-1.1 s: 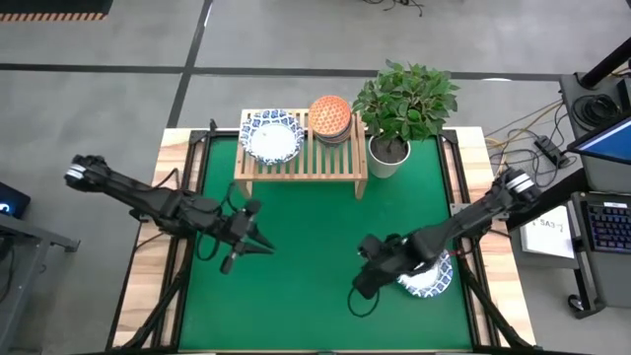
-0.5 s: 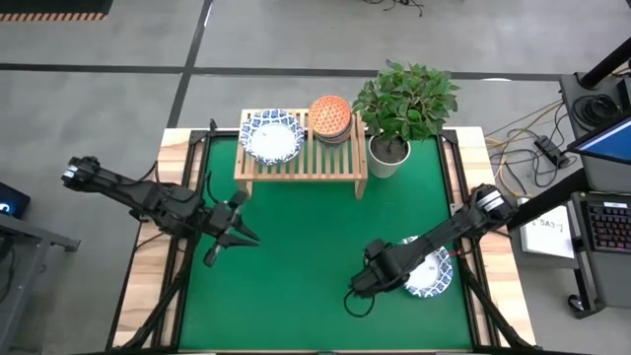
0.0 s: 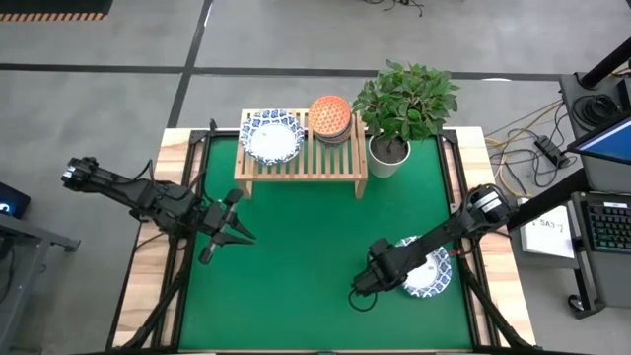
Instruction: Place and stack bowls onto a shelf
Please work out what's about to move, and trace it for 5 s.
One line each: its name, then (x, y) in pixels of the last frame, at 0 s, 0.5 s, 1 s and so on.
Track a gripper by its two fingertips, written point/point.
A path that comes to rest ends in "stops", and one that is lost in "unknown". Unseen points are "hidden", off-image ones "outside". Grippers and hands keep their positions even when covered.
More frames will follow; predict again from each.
blue and white patterned dish: (423, 267) (396, 272) (303, 231) (267, 166) (270, 130) (269, 131) (270, 136) stops
robot's left gripper: (255, 240)/(254, 242) (247, 218)/(247, 221) (226, 206)/(225, 208) (220, 202)/(219, 205) (220, 202)/(219, 205) (220, 202)/(219, 205) (220, 202)/(219, 205) (223, 206)/(222, 208) (228, 211)/(228, 214) (227, 215)/(227, 217) (235, 217)/(234, 219)
robot's right gripper: (389, 273)/(397, 268) (374, 282)/(374, 282) (297, 262)/(297, 262) (271, 179)/(271, 179) (273, 148)/(273, 148) (272, 149)/(272, 147) (274, 158)/(277, 146) (265, 148)/(267, 143) (266, 161)/(266, 161) (295, 212)/(295, 212) (352, 217)/(352, 217)

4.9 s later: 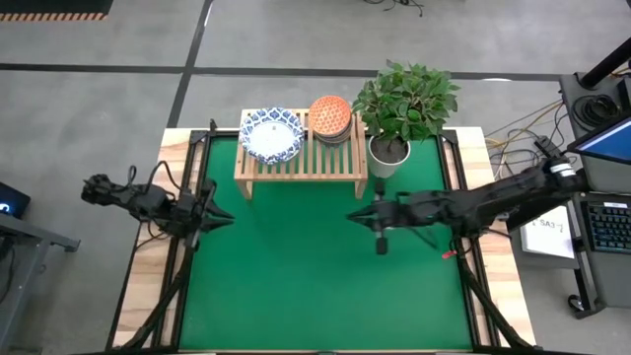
robot's left gripper: (234, 219)/(233, 222) (235, 210)/(234, 212) (238, 209)/(238, 211) (240, 210)/(239, 212) (240, 203)/(240, 206) stops
robot's right gripper: (341, 217)/(341, 217) (381, 212)/(381, 212) (387, 201)/(387, 201) (399, 199)/(399, 199) (407, 215)/(407, 215) (396, 210)/(396, 210) stops

